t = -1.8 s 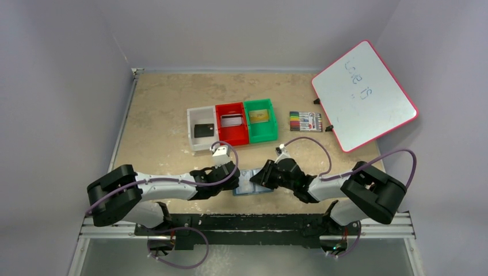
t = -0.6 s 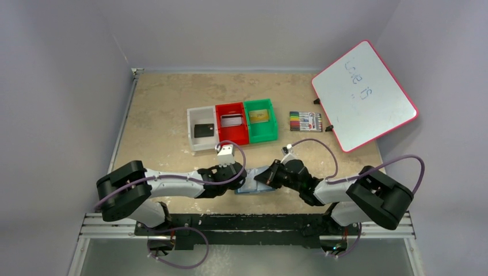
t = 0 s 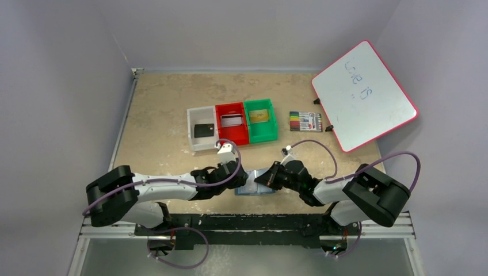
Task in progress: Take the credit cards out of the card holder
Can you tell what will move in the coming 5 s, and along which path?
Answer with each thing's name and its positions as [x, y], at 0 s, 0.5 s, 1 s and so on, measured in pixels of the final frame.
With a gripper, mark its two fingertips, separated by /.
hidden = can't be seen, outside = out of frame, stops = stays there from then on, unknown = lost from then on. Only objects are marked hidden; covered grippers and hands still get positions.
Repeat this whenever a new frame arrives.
silver credit card: hidden [254, 181] [256, 181] [257, 181] [258, 180] [259, 179] [259, 180] [263, 178] [267, 171] [269, 164] [266, 157]
robot's right gripper: [255, 180]/[255, 180] [256, 180]/[256, 180] [260, 179]/[260, 179] [261, 178]/[261, 178] [264, 177]/[264, 177] [259, 176]/[260, 176] [259, 177]/[260, 178] [260, 177]/[260, 177] [268, 169]/[268, 169] [271, 164]/[271, 164] [269, 164]/[269, 164]

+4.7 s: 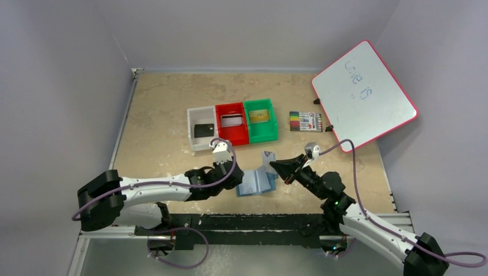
silver credit card: [269, 162] [263, 153] [246, 129] hidden hidden hidden hidden hidden hidden hidden [233, 120]
robot's left gripper: [241, 173]/[243, 173] [228, 172]/[230, 172] [190, 167]/[203, 162] [186, 169]/[201, 162] [183, 170]/[198, 162] stops
robot's right gripper: [271, 162]/[271, 162] [267, 160]/[267, 160] [252, 126]/[252, 126] [235, 115]/[235, 115] [232, 116]/[232, 116] [232, 113]/[232, 113] [233, 113]/[233, 112] [231, 116]/[231, 115] [232, 120]/[232, 116] [231, 121]/[231, 114] [228, 106]/[229, 106]

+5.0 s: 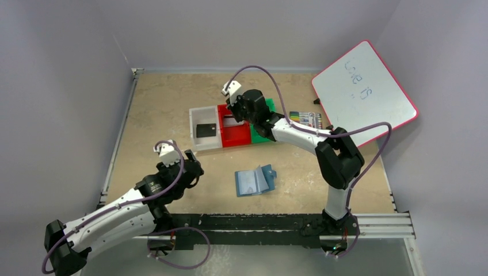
robot's left gripper: [182, 171]/[198, 163] [181, 171]/[197, 163] [181, 172]/[197, 164] [181, 172]/[197, 164] [181, 172]/[197, 164] [181, 172]/[197, 164] [182, 172]/[198, 164] [185, 172]/[200, 163] [195, 176]/[209, 168] [198, 177]/[211, 169] [199, 178]/[213, 171]
robot's right gripper: [228, 107]/[228, 106] [232, 125]/[232, 125] [233, 123]/[233, 123] [231, 124]/[231, 124] [231, 121]/[231, 121] [230, 121]/[232, 120] [234, 128]/[240, 126] [232, 180]/[239, 177] [239, 188]/[249, 183] [241, 184]/[242, 183] [244, 183]/[244, 183]

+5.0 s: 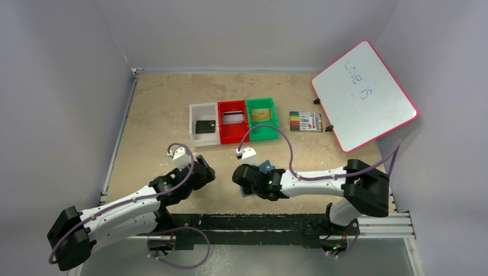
blue card holder: [256, 179] [256, 179] [256, 179] [257, 179] [256, 178] [253, 180] [257, 179] [264, 179] [268, 179] stops
robot's left gripper: [200, 178]/[213, 171] [205, 176]/[218, 169] [207, 176]/[220, 169] [207, 175]/[220, 169] [207, 175]/[220, 169] [215, 173]/[227, 168] [242, 175]/[253, 172] [252, 177]/[261, 173] [253, 173]/[260, 170] [238, 173]/[248, 169] [231, 173]/[241, 170]
robot's right gripper: [244, 182]/[244, 182] [241, 179]/[251, 176] [242, 184]/[255, 179] [244, 182]/[247, 180] [246, 179]/[246, 179] [245, 176]/[245, 176] [250, 176]/[250, 176] [256, 177]/[257, 177] [261, 175]/[265, 175] [268, 171]/[277, 172] [265, 174]/[273, 175]

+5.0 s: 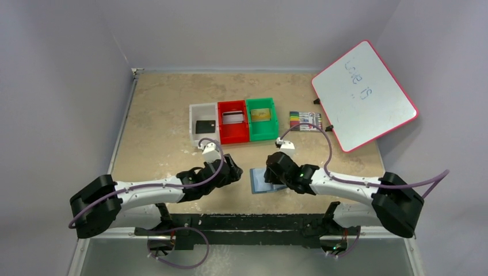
blue card holder: [269, 180] [256, 181] [249, 184] [249, 184] [249, 184] [249, 184] [249, 185] [250, 186] stops
robot's left gripper: [231, 173]/[241, 170] [227, 172]/[237, 168] [225, 175]/[234, 171] [233, 177]/[242, 172] [232, 178]/[241, 173] [235, 177]/[242, 173] [237, 175]/[245, 171] [234, 174]/[243, 170] [235, 178]/[244, 174] [238, 177]/[247, 174] [243, 176]/[251, 173]
robot's right gripper: [265, 174]/[273, 175] [253, 176]/[257, 176] [244, 178]/[247, 179] [244, 179]/[247, 180] [244, 179]/[247, 180] [243, 179]/[247, 180] [246, 181]/[248, 181] [249, 182]/[249, 182] [248, 182]/[249, 182] [247, 181]/[250, 182] [249, 179]/[256, 180]

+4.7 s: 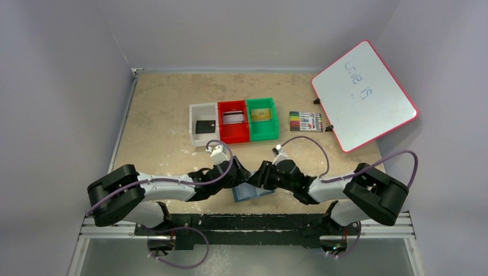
robot's left gripper: [241, 177]/[249, 173] [244, 176]/[252, 172] [246, 176]/[254, 172] [252, 178]/[260, 174] [256, 177]/[263, 174] [256, 176]/[264, 173] [258, 176]/[266, 173] [258, 176]/[266, 173] [266, 176]/[273, 172] [271, 182]/[277, 178] [270, 176]/[277, 173]
robot's right gripper: [246, 181]/[253, 182] [259, 175]/[266, 177] [267, 179]/[270, 180] [263, 179]/[265, 180] [265, 177]/[271, 178] [268, 181]/[269, 181] [263, 187]/[265, 187] [263, 186]/[265, 186] [270, 186]/[270, 186] [278, 183]/[278, 184] [278, 180]/[279, 181]

